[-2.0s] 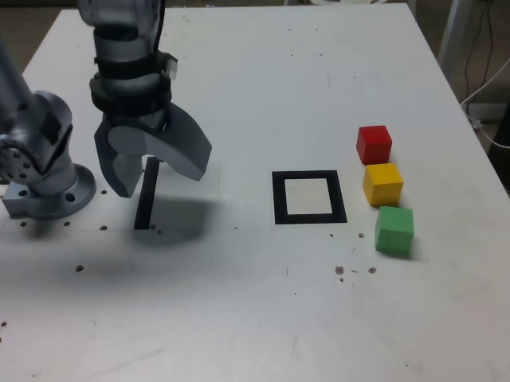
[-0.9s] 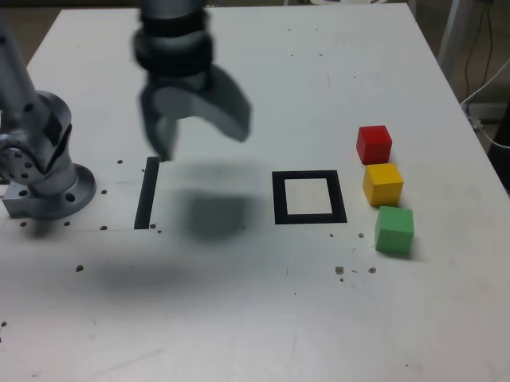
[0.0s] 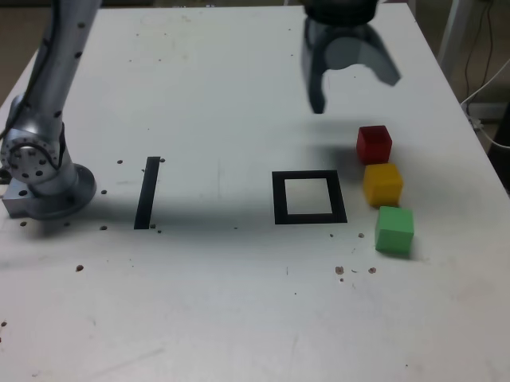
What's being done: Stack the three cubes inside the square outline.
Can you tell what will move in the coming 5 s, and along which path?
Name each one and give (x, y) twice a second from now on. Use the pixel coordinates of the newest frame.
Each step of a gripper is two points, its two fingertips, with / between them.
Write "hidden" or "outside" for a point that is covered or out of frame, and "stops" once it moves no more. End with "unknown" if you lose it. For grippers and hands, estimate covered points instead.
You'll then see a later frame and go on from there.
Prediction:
red cube: (374, 145) (374, 145) (374, 145) (375, 145) (379, 146) (377, 146) (371, 148) (342, 148) (299, 146) (292, 175) (305, 180)
gripper: (385, 103)/(320, 104) (395, 124)/(334, 122) (410, 144)/(348, 141) (407, 145)/(354, 145) (411, 157)/(363, 158) (384, 149)/(354, 150) (379, 151)/(354, 151) (372, 132)/(357, 133) (305, 150)/(289, 149) (302, 178)/(283, 178) (313, 183)/(295, 183)

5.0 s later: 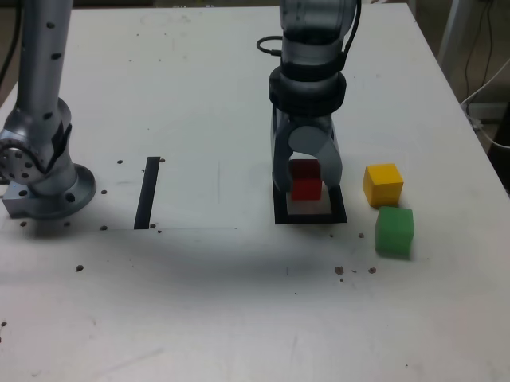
red cube: (305, 180) (310, 186) stops
yellow cube: (383, 185) (383, 185) (383, 185) (383, 185) (383, 185) (384, 185) (385, 185) (386, 185) (379, 183) (371, 171) (341, 162)
gripper: (313, 183)/(295, 183) (336, 190)/(300, 190) (357, 184)/(289, 184) (368, 130)/(293, 133) (424, 150)/(348, 152) (438, 176)/(371, 176) (415, 186)/(359, 184) (394, 193)/(363, 192) (375, 182)/(365, 181) (365, 167)/(360, 167) (320, 143)/(314, 143)

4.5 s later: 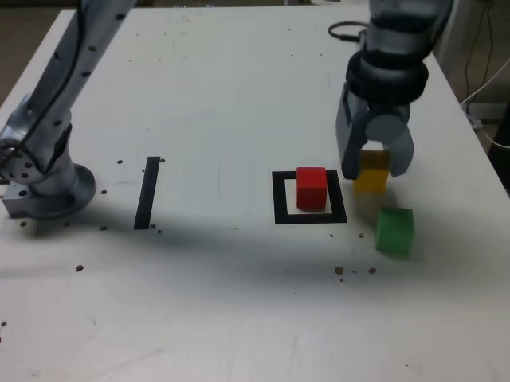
yellow cube: (371, 171) (341, 162) (310, 152) (316, 162) (314, 164) stops
gripper: (365, 167)/(360, 167) (320, 143)/(314, 143) (305, 149)/(299, 149) (311, 159)/(305, 160) (312, 162)/(303, 162) (330, 165)/(297, 165) (345, 165)/(296, 164) (358, 164)/(286, 162) (371, 146)/(289, 145) (410, 188)/(328, 181) (428, 221)/(353, 210)

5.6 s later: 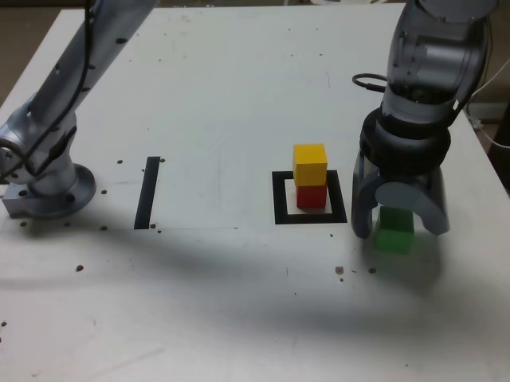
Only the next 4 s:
green cube: (394, 230) (388, 230) (367, 193) (344, 153) (327, 135) (314, 137) (309, 140) stops
gripper: (421, 233)/(373, 226) (399, 234)/(369, 229) (390, 229)/(374, 227) (368, 155)/(352, 155) (320, 139)/(305, 138) (315, 142)/(297, 140) (334, 145)/(297, 142) (370, 145)/(295, 139) (346, 132)/(269, 125)

